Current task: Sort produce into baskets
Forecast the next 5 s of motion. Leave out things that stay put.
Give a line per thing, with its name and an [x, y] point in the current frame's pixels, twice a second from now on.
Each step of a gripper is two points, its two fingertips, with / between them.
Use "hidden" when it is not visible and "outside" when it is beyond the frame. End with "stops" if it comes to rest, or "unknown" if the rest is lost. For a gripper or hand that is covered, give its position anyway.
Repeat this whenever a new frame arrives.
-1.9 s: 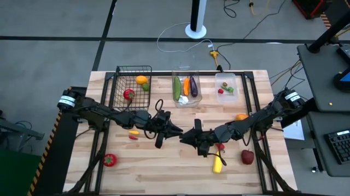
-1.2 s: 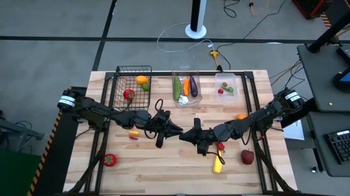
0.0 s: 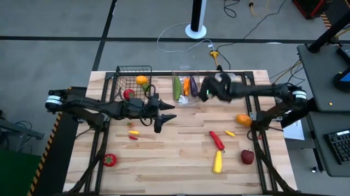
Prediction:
long red chili pepper: [218, 140] [218, 140] [218, 140] [218, 140] [218, 140] [218, 140] [220, 140] [220, 140] [215, 138] [198, 120] [181, 86]
robot's left gripper: [175, 108]/[176, 115] [178, 109]/[179, 117] [178, 112]/[179, 119] [172, 121]/[174, 128] [165, 134]/[165, 142] [166, 136]/[165, 145] [167, 134]/[166, 143] [167, 133]/[166, 142] [164, 128]/[165, 137] [151, 129]/[153, 138] [143, 134]/[146, 142]
robot's right gripper: [209, 82]/[209, 82] [227, 79]/[227, 79] [225, 81]/[228, 79] [214, 87]/[218, 85] [209, 115]/[212, 111] [216, 135]/[221, 129] [214, 140]/[219, 134] [214, 140]/[218, 136] [209, 138]/[211, 135] [187, 119]/[188, 115] [177, 85]/[179, 82]

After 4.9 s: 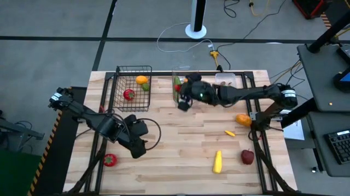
long red chili pepper: [180, 87] [184, 83] [185, 84] [185, 87] [185, 88] [185, 89] stops
red tomato: [110, 160] [110, 160] [110, 160] [110, 160] [110, 160] [110, 160] [110, 160] [110, 160] [110, 160] [110, 162] [114, 166]
robot's left gripper: [145, 133]/[147, 141] [142, 135]/[145, 143] [141, 135]/[145, 143] [139, 140]/[142, 147] [114, 152]/[121, 158] [110, 158]/[116, 165] [108, 156]/[117, 165] [106, 156]/[115, 165] [105, 155]/[114, 165] [108, 156]/[116, 166] [111, 160]/[117, 169]
robot's right gripper: [176, 89]/[178, 86] [182, 81]/[184, 78] [183, 85]/[186, 82] [183, 85]/[186, 81] [181, 87]/[184, 83] [180, 90]/[183, 85] stops

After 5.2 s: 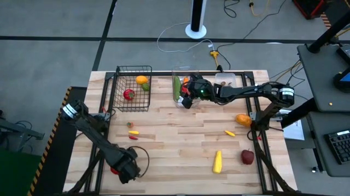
red tomato: [116, 168] hidden hidden hidden [132, 78] [131, 86] [132, 86] stops
red tomato: [129, 95] [129, 95] [129, 95] [129, 95] [128, 95] [127, 99] [126, 103] stops
robot's left gripper: [116, 162]/[121, 172] [132, 139]/[135, 151] [137, 107]/[140, 118] [134, 77]/[138, 87] [130, 71]/[136, 80] [131, 84]/[135, 92] [131, 81]/[136, 91] [133, 81]/[138, 90] [150, 90]/[154, 100] [154, 105]/[158, 117] [155, 109]/[159, 121]
robot's right gripper: [180, 92]/[183, 87] [184, 94]/[186, 89] [188, 97]/[191, 92] [188, 99]/[190, 94] [188, 99]/[191, 94] [188, 99]/[191, 94] [188, 99]/[191, 94] [191, 101]/[193, 96] [206, 132]/[208, 128] [228, 136]/[231, 131] [230, 136]/[233, 131]

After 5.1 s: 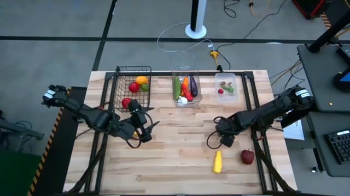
robot's left gripper: [155, 109]/[159, 121] [155, 109]/[159, 121] [155, 109]/[159, 121] [155, 109]/[160, 121] [155, 109]/[160, 121] [155, 109]/[160, 121] [155, 109]/[160, 121] [157, 114]/[163, 125] [160, 115]/[166, 126] stops
robot's right gripper: [228, 137]/[231, 132] [226, 136]/[228, 133] [219, 135]/[219, 134] [204, 107]/[204, 107] [223, 82]/[224, 82] [225, 83]/[226, 82] [224, 83]/[227, 81] [211, 105]/[212, 103] [218, 142]/[216, 139] [223, 158]/[216, 150] [223, 162]/[215, 155]

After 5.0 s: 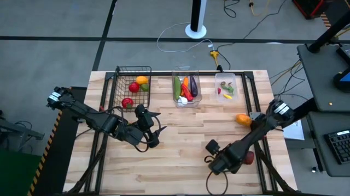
yellow squash: hidden hidden hidden [192, 125] [183, 82] [185, 78] [185, 80] stops
robot's left gripper: [161, 114]/[166, 126] [161, 114]/[166, 126] [161, 114]/[166, 126] [160, 112]/[166, 124] [153, 108]/[159, 120] [152, 108]/[158, 119] [152, 108]/[158, 119] [154, 115]/[159, 127] [145, 129]/[147, 140] [135, 135]/[136, 145] [132, 132]/[133, 142]
robot's right gripper: [223, 162]/[215, 155] [219, 164]/[213, 158] [214, 159]/[212, 156] [196, 126]/[195, 122] [186, 87]/[188, 84] [187, 83]/[189, 80] [186, 84]/[189, 80] [184, 85]/[187, 80] [185, 106]/[186, 99] [191, 120]/[191, 112] [192, 120]/[192, 112]

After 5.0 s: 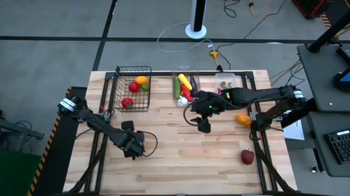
small red chili pepper: hidden hidden hidden [158, 138] [168, 140] [171, 141] [171, 140] hidden hidden hidden hidden
small yellow chili pepper: hidden [136, 128] [161, 110] [169, 105] stops
robot's left gripper: [132, 132]/[133, 142] [133, 135]/[134, 142] [137, 138]/[137, 139] [155, 137]/[155, 138] [171, 140]/[171, 141] [173, 140]/[173, 141] [174, 140]/[174, 141] [169, 128]/[170, 134] [165, 119]/[168, 126] [171, 124]/[173, 131] [170, 118]/[172, 123]
robot's right gripper: [192, 120]/[192, 112] [192, 120]/[192, 112] [193, 122]/[194, 115] [184, 130]/[183, 122] [175, 142]/[172, 133] [171, 146]/[169, 139] [170, 143]/[170, 143] [173, 136]/[173, 136] [209, 90]/[209, 90] [222, 82]/[222, 82] [222, 83]/[225, 82]

